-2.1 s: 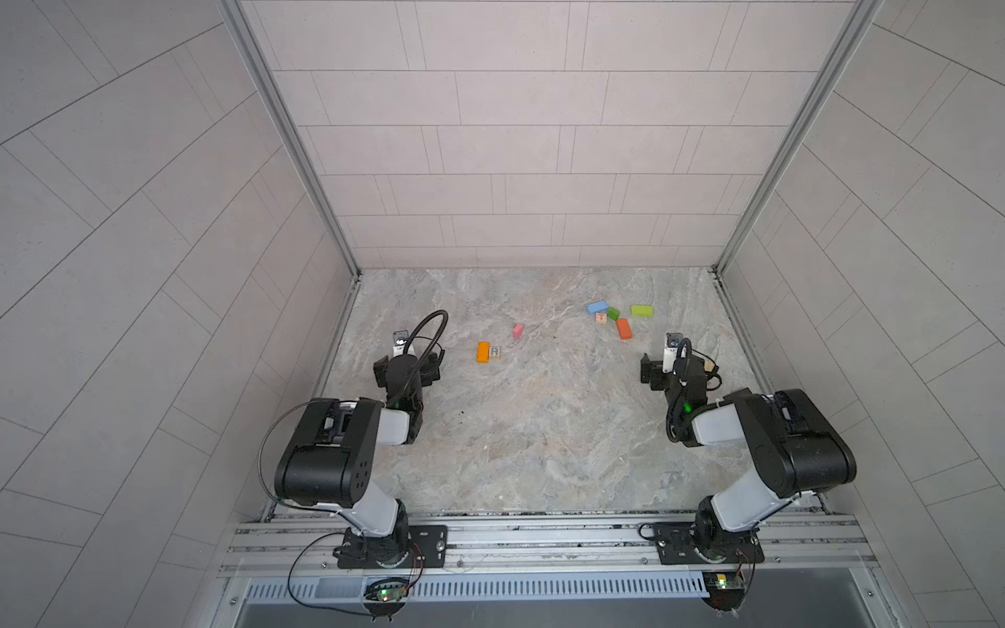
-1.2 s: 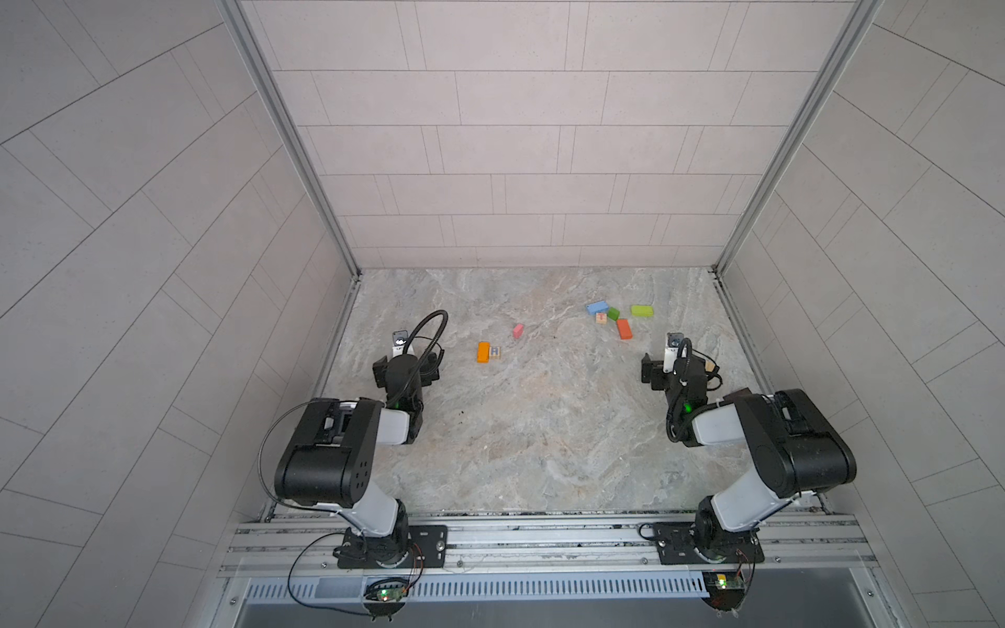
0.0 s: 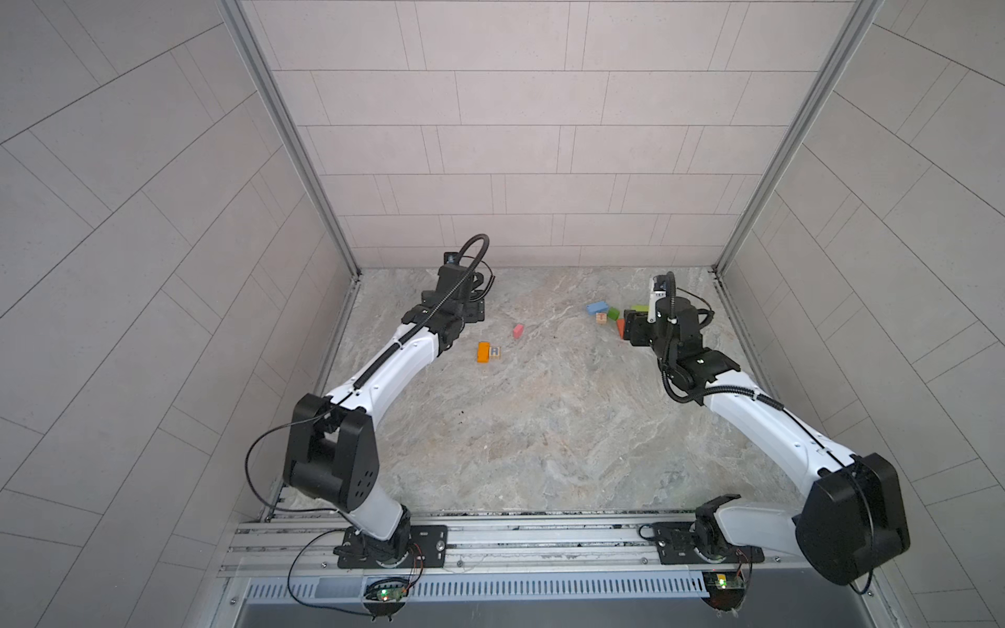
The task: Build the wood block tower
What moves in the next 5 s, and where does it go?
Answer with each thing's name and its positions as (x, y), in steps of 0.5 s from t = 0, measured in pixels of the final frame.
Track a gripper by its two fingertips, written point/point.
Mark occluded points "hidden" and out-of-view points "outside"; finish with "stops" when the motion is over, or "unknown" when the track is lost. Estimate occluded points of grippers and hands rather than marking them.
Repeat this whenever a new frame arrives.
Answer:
orange rectangular block: (484, 352) (484, 352) (484, 352) (482, 352) (493, 361) (524, 376) (534, 382) stops
left gripper: (444, 320)/(474, 322) (468, 335)/(495, 336) (475, 344)/(495, 344) (474, 349)/(490, 349) (486, 357)/(503, 357) (516, 372)/(533, 372) (524, 377)/(545, 377) (520, 378)/(548, 378) (476, 402)/(504, 403) (459, 420)/(486, 423) (456, 421)/(482, 425)
right gripper: (630, 341)/(658, 341) (615, 354)/(642, 356) (609, 356)/(635, 360) (608, 356)/(634, 361) (610, 356)/(636, 362) (614, 356)/(640, 362) (618, 356)/(643, 362) (622, 355)/(647, 361) (584, 328)/(601, 339) (534, 326)/(546, 338) (514, 329)/(525, 341)

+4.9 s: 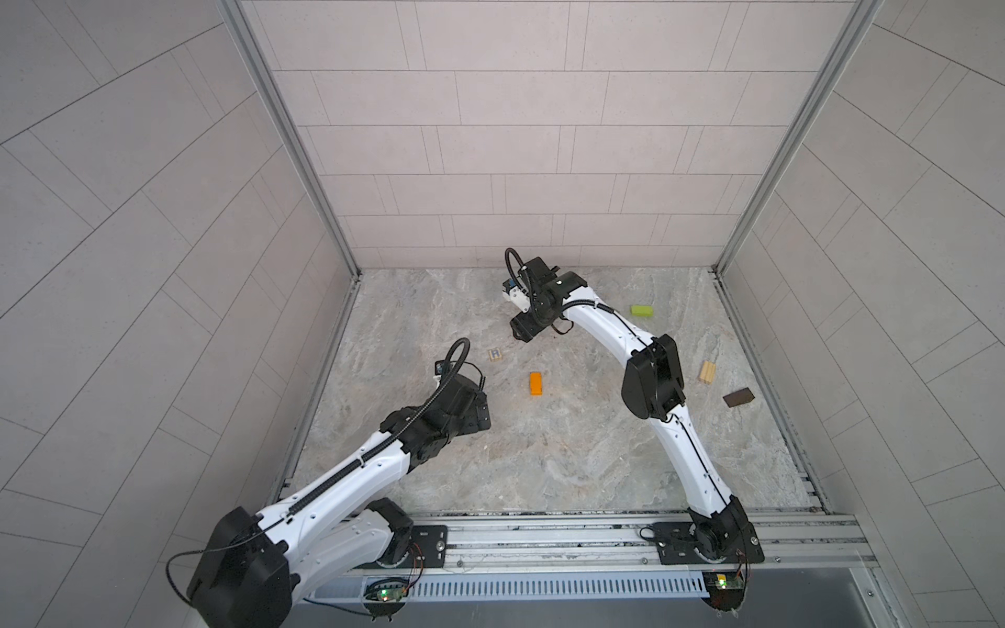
right gripper: (515, 330)/(526, 341) (510, 328)/(521, 341) (509, 327)/(521, 339) (510, 327)/(521, 336) (509, 328)/(521, 338) (512, 331)/(522, 340) (513, 329)/(524, 337) (517, 332)/(529, 336) (526, 353)/(538, 354) (529, 366)/(542, 366) (528, 372)/(542, 371)

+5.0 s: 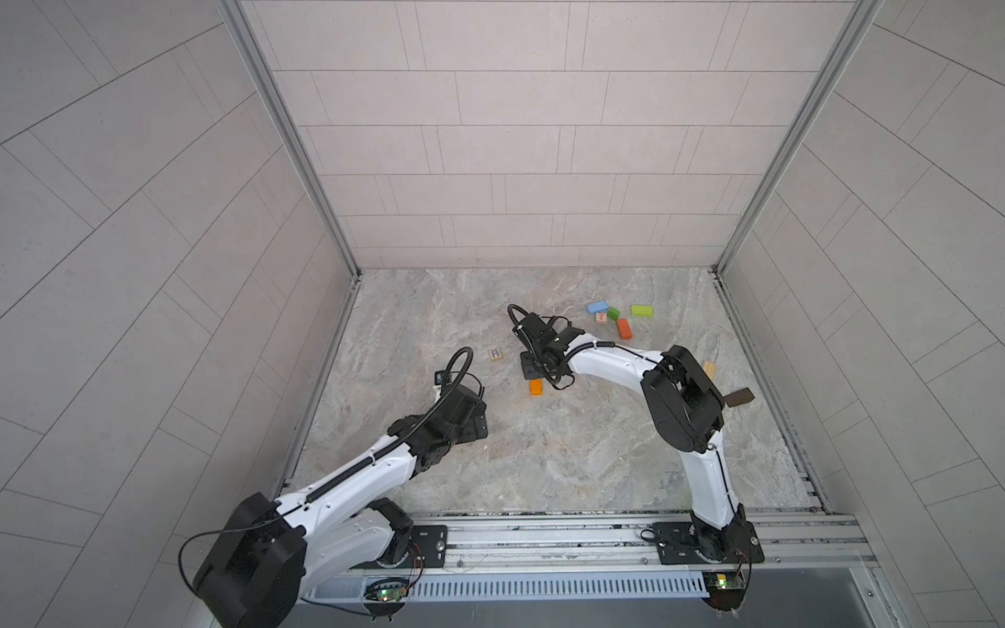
left gripper: (454, 432)/(480, 432) (452, 433)/(479, 433) (451, 433)/(478, 433) (452, 429)/(478, 428) (453, 421)/(480, 418) (459, 403)/(486, 399) (467, 379)/(494, 374) (476, 355)/(502, 349) stops
right gripper: (528, 372)/(542, 371) (528, 374)/(542, 371) (526, 376)/(544, 372) (526, 375)/(545, 370) (527, 372)/(546, 367) (544, 357)/(562, 355) (570, 334)/(588, 336) (597, 311)/(615, 317) (606, 305)/(623, 313) stops

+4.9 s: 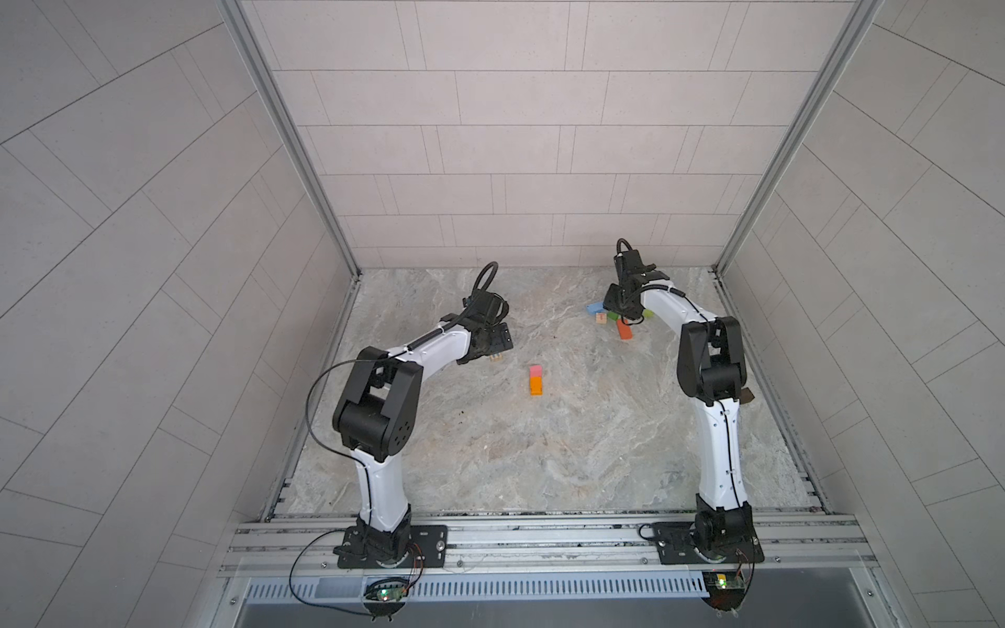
left gripper: (480, 355)/(507, 349) (480, 358)/(507, 351) (480, 358)/(507, 352) (478, 359)/(505, 353) (474, 367)/(501, 361) (465, 393)/(492, 387) (461, 406)/(487, 400) stops
right gripper: (606, 308)/(622, 316) (605, 312)/(617, 319) (604, 315)/(617, 321) (603, 319)/(616, 324) (600, 328)/(612, 331) (583, 363)/(597, 364) (560, 384)/(574, 383) (538, 392)/(552, 391) (529, 391)/(543, 390) stops

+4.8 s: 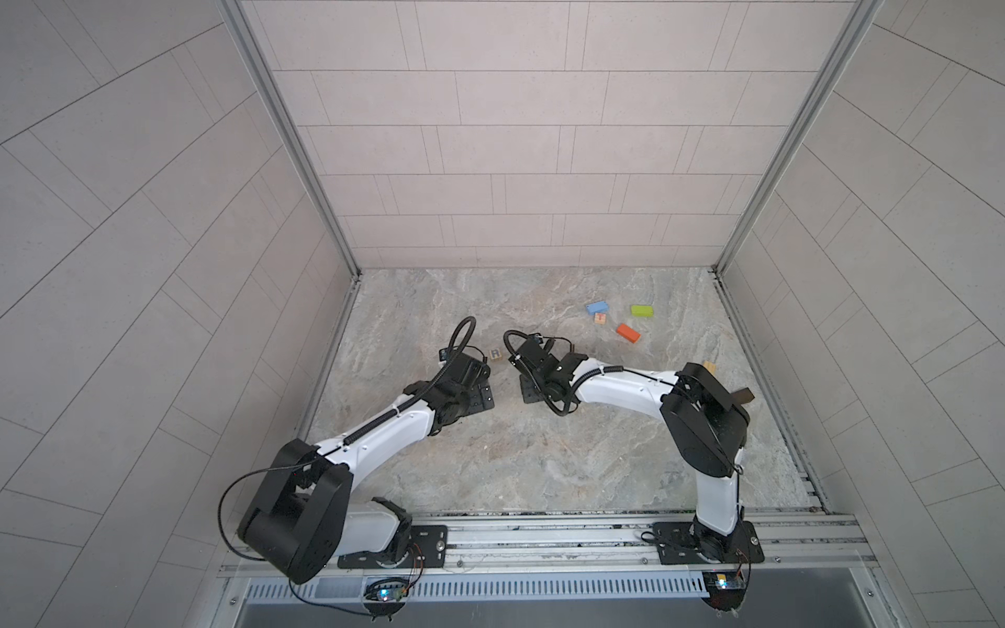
left gripper: (462, 410)/(488, 403) (462, 410)/(488, 403) (461, 410)/(487, 403) (465, 391)/(492, 385) (481, 357)/(508, 352) (495, 341)/(521, 338) (499, 341)/(525, 338) (495, 347)/(522, 344) (489, 356)/(516, 353) stops
right gripper: (528, 388)/(543, 386) (527, 390)/(544, 387) (528, 391)/(548, 388) (542, 385)/(560, 392) (583, 349)/(600, 358) (612, 321)/(630, 327) (619, 318)/(639, 321) (616, 325)/(637, 328) (611, 332)/(632, 335) (610, 333)/(632, 336) (617, 328)/(637, 330)

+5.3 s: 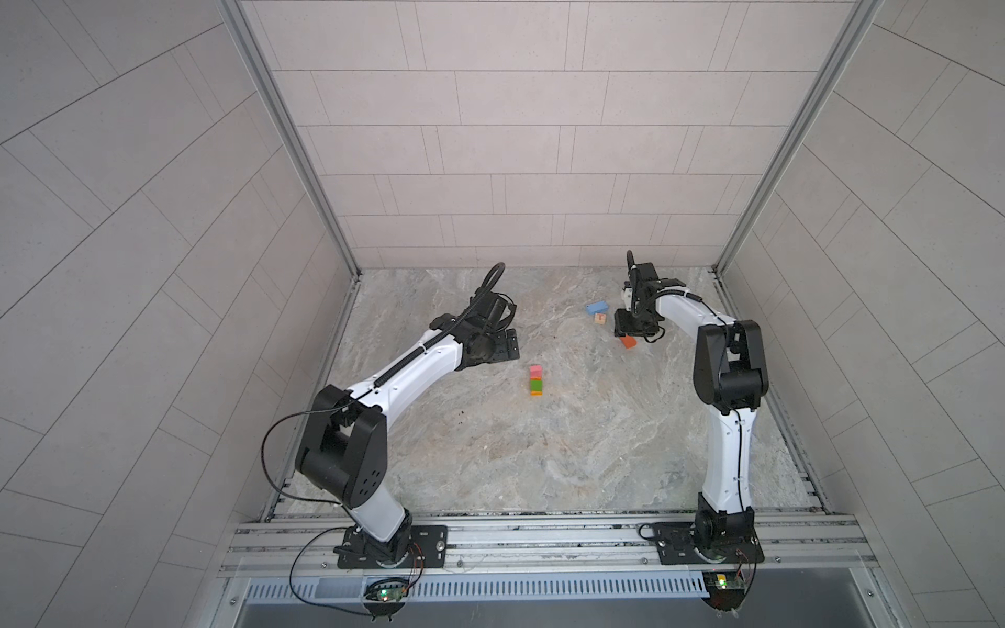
red rectangular block: (627, 338) (625, 338) (612, 341) (590, 346) (565, 360) (550, 367) (540, 372) stops
left gripper: (487, 360)/(513, 356) (487, 361)/(513, 358) (475, 376)/(502, 371) (456, 397)/(483, 391) (449, 408)/(476, 400) stops
right gripper: (617, 334)/(636, 334) (617, 338)/(633, 336) (604, 341)/(620, 340) (583, 346)/(598, 343) (557, 360)/(573, 356) (542, 367)/(557, 364) (532, 372)/(548, 369) stops

